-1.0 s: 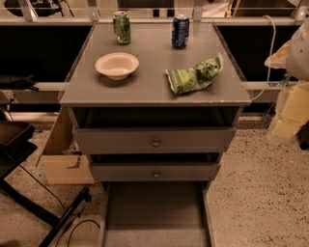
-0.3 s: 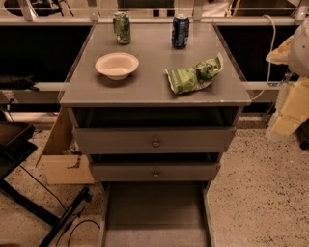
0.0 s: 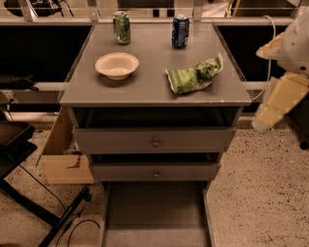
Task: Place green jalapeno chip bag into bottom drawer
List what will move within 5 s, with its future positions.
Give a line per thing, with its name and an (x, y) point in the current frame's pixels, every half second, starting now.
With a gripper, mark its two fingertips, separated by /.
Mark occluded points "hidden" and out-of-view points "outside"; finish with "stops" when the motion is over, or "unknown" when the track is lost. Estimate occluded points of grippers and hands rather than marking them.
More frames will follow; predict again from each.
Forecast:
green jalapeno chip bag: (195, 76) (195, 76) (195, 76) (195, 76) (195, 76) (194, 76) (197, 73) (210, 72) (237, 79) (234, 125) (223, 171)
robot gripper: (258, 125)/(258, 53) (233, 109)/(240, 47) (212, 98)/(223, 47) (200, 95)/(213, 51) (192, 90)/(206, 50) (188, 84)/(195, 64) (193, 76)/(196, 66) (205, 72)/(208, 65) (231, 77)/(233, 68) (230, 124)/(232, 113) (220, 170)/(224, 161)

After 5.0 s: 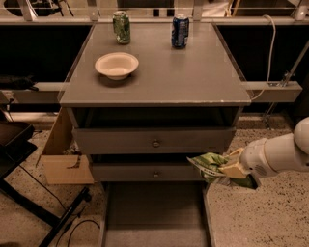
green jalapeno chip bag: (223, 171) (216, 168) (207, 176) (197, 189) (186, 202) (184, 203) (177, 206) (172, 212) (167, 220) (166, 222) (165, 227)
robot gripper: (220, 170)/(224, 161) (214, 167)/(217, 158) (205, 175)/(208, 167) (195, 189)/(198, 182) (185, 202)/(187, 196) (183, 203)/(185, 197) (176, 205)/(178, 200) (173, 211)/(175, 206) (168, 220)/(171, 214) (167, 222)/(172, 212) (165, 229)/(175, 208)

